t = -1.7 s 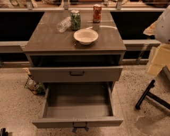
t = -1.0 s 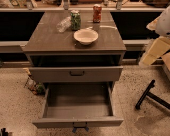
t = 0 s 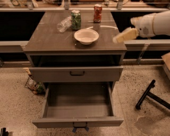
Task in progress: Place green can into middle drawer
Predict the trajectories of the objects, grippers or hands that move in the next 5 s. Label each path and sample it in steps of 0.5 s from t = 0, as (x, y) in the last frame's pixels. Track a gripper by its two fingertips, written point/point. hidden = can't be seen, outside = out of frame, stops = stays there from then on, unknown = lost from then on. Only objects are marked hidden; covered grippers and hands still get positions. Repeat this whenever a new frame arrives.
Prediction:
green can: (76, 20) (76, 20) (76, 20) (76, 20) (76, 20) (76, 20) (76, 20) (76, 20) (75, 20) (75, 18) (77, 11)
robot gripper with beige fingers: (114, 41)/(114, 39) (105, 24)/(105, 22) (97, 20)/(98, 17) (88, 22)/(91, 17) (81, 22)/(85, 17) (75, 22)/(80, 15) (69, 23)/(75, 15) (67, 23)/(72, 15) (69, 21)/(73, 16) (69, 19)/(73, 14) (72, 12)/(75, 8)

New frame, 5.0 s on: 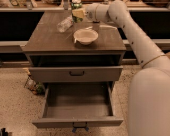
green can: (77, 11) (78, 11) (76, 12) (76, 10) (79, 11) (70, 38) (65, 50) (63, 60) (61, 75) (60, 86) (62, 91)
clear plastic water bottle: (66, 24) (69, 25) (72, 25) stops
robot gripper with beige fingers: (72, 12)/(75, 8) (74, 13)/(77, 8) (73, 14)/(76, 8) (72, 13)/(75, 6) (74, 14)/(77, 7) (65, 42)/(68, 35) (61, 54)/(64, 46) (59, 64)/(61, 55) (57, 81)/(58, 71) (58, 92)/(57, 82) (60, 97)/(59, 87)

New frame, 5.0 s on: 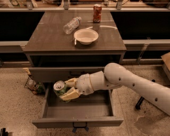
green can: (62, 91) (65, 96) (67, 98) (70, 99) (71, 100) (72, 101) (72, 101) (72, 102) (72, 103) stops
robot gripper with beige fingers: (60, 97)/(59, 87) (63, 102)/(62, 91) (66, 104)/(65, 92) (68, 105)/(68, 93) (69, 106)/(69, 95) (69, 107)/(70, 96) (69, 107)/(70, 96) (70, 107)/(73, 96) (74, 108)/(79, 93) (78, 106)/(85, 91) (85, 98)/(89, 89)

